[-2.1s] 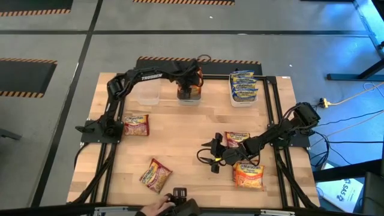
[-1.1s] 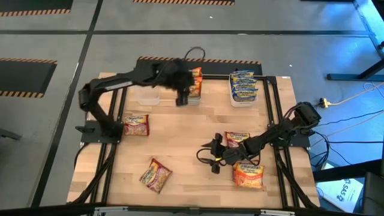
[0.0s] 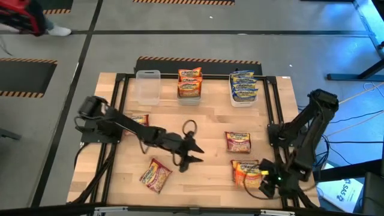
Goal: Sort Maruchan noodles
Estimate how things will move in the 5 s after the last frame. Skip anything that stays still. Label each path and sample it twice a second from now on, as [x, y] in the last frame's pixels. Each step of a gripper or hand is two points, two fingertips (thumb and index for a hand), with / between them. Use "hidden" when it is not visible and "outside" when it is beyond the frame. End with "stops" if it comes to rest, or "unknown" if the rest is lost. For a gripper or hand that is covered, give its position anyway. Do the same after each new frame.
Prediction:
orange Maruchan noodle packet: [249, 176] [245, 175] [235, 188] [231, 195] [222, 188] [204, 167] [200, 164] [200, 165] [199, 165] [198, 166] [198, 161]
robot's left gripper: [204, 153]/[203, 161] [222, 166]/[223, 173] [224, 169]/[225, 176] [220, 180]/[219, 187] [214, 180]/[213, 187] [197, 171]/[196, 178] [194, 153]/[195, 160] [195, 147]/[197, 156] [197, 156]/[199, 162] [196, 162]/[198, 167] [196, 165]/[197, 168]
robot's right gripper: [258, 188]/[263, 180] [257, 188]/[261, 179] [242, 188]/[246, 178] [241, 200]/[242, 189] [230, 207]/[230, 195] [208, 180]/[209, 169] [209, 185]/[209, 172] [207, 184]/[208, 172] [206, 182]/[207, 171] stops

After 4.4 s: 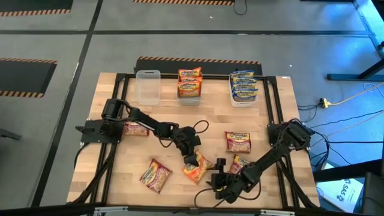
orange Maruchan noodle packet: [198, 167] [198, 162] [197, 157] [197, 121] [191, 93] [188, 89] [186, 90] [185, 92] [184, 94] [186, 95] [188, 96]
robot's left gripper: [197, 161]/[199, 167] [196, 165]/[197, 168] [198, 160]/[197, 164] [196, 118]/[196, 123] [189, 84]/[190, 89] [188, 79]/[188, 84] [187, 88]/[185, 92] [184, 91]/[182, 95] [189, 95]/[187, 100] [193, 93]/[192, 100] [198, 90]/[197, 98]
robot's right gripper: [206, 181]/[207, 169] [205, 180]/[206, 168] [209, 182]/[210, 170] [205, 159]/[207, 148] [214, 149]/[218, 138] [213, 151]/[217, 141] stops

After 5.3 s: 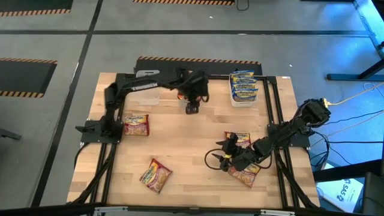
pink Maruchan noodle packet: [238, 142] [238, 142] [238, 142] [238, 142] [223, 146] [220, 149] [218, 151] [215, 152] stops
robot's left gripper: [198, 98]/[198, 106] [199, 123]/[199, 133] [204, 146]/[202, 155] [204, 145]/[203, 154] [204, 143]/[204, 152] [209, 145]/[209, 154] [212, 150]/[211, 159] [211, 151]/[211, 160] [209, 153]/[209, 162] stops
robot's right gripper: [212, 154]/[216, 144] [218, 157]/[221, 146] [238, 147]/[244, 139] [240, 147]/[242, 145] [226, 151]/[227, 150] [220, 155]/[220, 154] [232, 144]/[232, 143] [230, 151]/[235, 146] [225, 151]/[230, 146] [221, 153]/[225, 148] [219, 153]/[223, 148]

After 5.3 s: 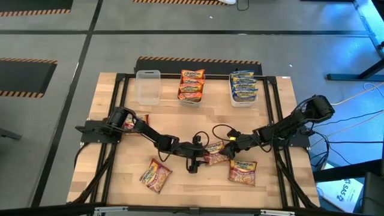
pink Maruchan noodle packet: [215, 152] [215, 151] [213, 149] [211, 147] [208, 148] [205, 148] [205, 148] [205, 148] [202, 149] [201, 149] [197, 146]
robot's left gripper: [209, 152]/[208, 161] [209, 151]/[209, 160] [209, 150]/[209, 159] [204, 143]/[204, 153] [205, 150]/[201, 160] [206, 139]/[206, 151] [206, 136]/[206, 149] [202, 144]/[201, 154] [201, 144]/[200, 155] [201, 149]/[200, 155] [199, 149]/[198, 154]
robot's right gripper: [218, 153]/[222, 148] [216, 153]/[219, 149] [216, 150]/[217, 148] [213, 149]/[214, 146] [209, 150]/[209, 147] [209, 150]/[209, 146] [208, 150]/[209, 146] [206, 152]/[206, 147] [203, 153]/[203, 148] [201, 154]/[201, 149] [206, 156]/[206, 147]

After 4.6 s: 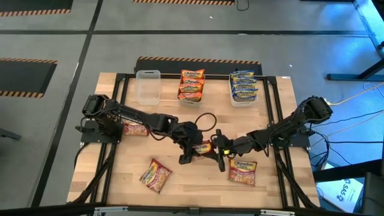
pink Maruchan noodle packet: [200, 149] [196, 145] [178, 119] [157, 88] [149, 77] stops
hand on the left: outside outside outside [116, 210]/[110, 205] [117, 203]/[114, 196] [121, 195]/[119, 187] [121, 191]/[118, 182] [121, 188]/[116, 179] [118, 193]/[117, 183] outside outside
robot's left gripper: [201, 150]/[200, 155] [197, 147]/[196, 152] [175, 120]/[175, 125] [155, 81]/[156, 86] [148, 76]/[148, 80] [149, 77]/[150, 82] [151, 77]/[152, 83] [151, 71]/[152, 79] [153, 66]/[153, 74] [164, 61]/[168, 70] [187, 106]/[186, 115]
robot's right gripper: [201, 154]/[201, 149] [211, 156]/[210, 146] [219, 153]/[221, 144] [218, 150]/[221, 142] [218, 151]/[221, 143] [217, 151]/[220, 143] [217, 151]/[220, 143] [217, 152]/[220, 144] [217, 152]/[220, 144] [217, 154]/[219, 146] [224, 178]/[223, 169]

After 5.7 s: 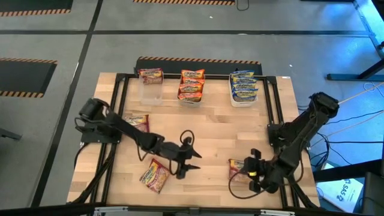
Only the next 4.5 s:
pink Maruchan noodle packet: [242, 171] [232, 170] [226, 169] stops
robot's left gripper: [202, 157]/[200, 167] [205, 158]/[204, 168] [205, 158]/[205, 167] [211, 170]/[210, 180] [215, 176]/[214, 186] [215, 174]/[215, 184] [215, 173]/[214, 182] stops
robot's right gripper: [240, 173]/[241, 172] [238, 175]/[238, 175] [217, 172]/[217, 171] [235, 152]/[236, 151] [229, 156]/[231, 148] [227, 159]/[229, 153] [225, 157]/[227, 152] [225, 163]/[227, 157] [226, 167]/[229, 162] [223, 172]/[227, 166]

